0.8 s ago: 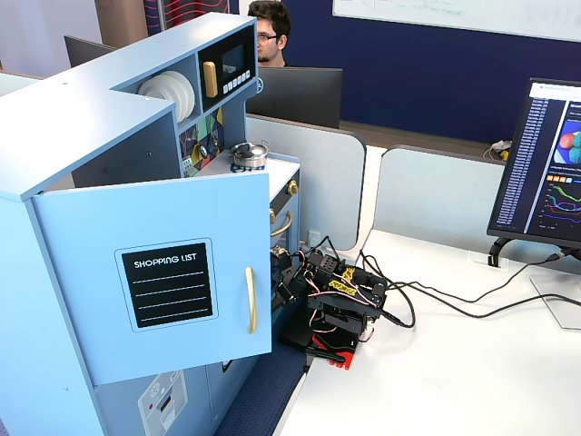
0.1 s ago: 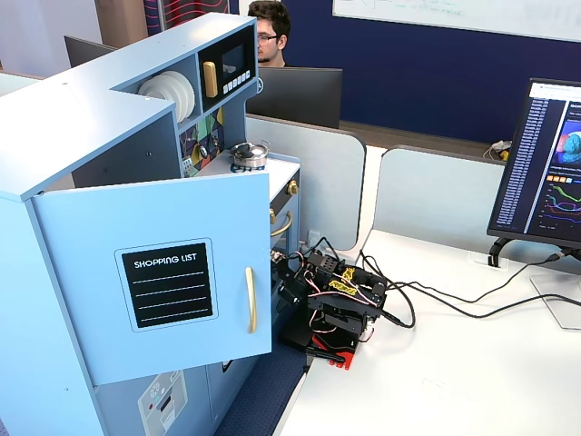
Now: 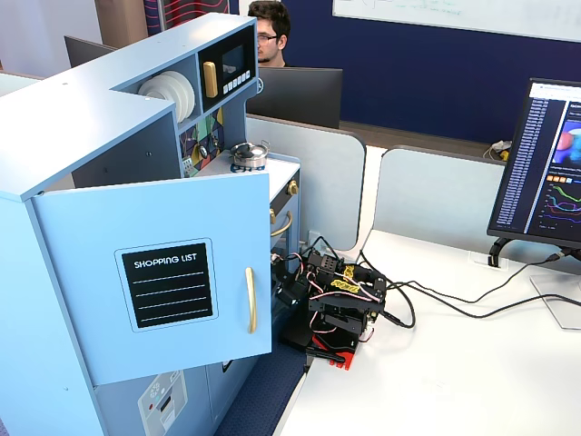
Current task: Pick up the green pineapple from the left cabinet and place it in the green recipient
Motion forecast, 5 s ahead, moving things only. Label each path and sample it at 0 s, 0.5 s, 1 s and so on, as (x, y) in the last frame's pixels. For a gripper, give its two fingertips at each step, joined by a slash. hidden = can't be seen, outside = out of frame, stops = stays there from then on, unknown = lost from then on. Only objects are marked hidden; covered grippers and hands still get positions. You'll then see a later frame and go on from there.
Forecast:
black robot gripper: (236, 293)/(241, 280) (216, 281)/(224, 263) (194, 278)/(204, 257) (171, 278)/(182, 256) (162, 279)/(171, 262) (153, 278)/(160, 264) (151, 270)/(157, 257) (171, 256)/(177, 243) (177, 228)/(183, 216) (183, 199)/(190, 189) (191, 185)/(198, 175)

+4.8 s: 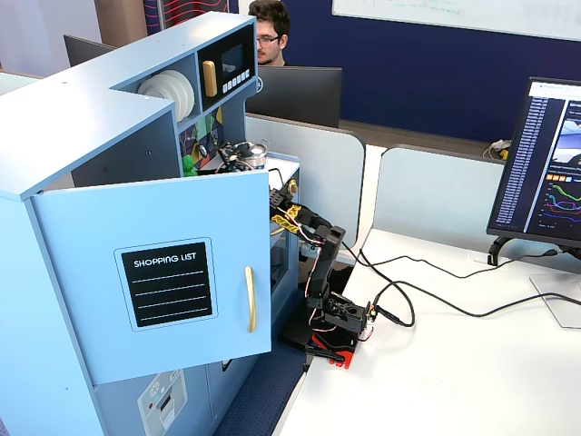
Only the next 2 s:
black robot gripper: (187, 182)/(193, 173) (196, 190)/(204, 178) (206, 205)/(215, 191) (221, 247)/(227, 235) (235, 289)/(238, 280)

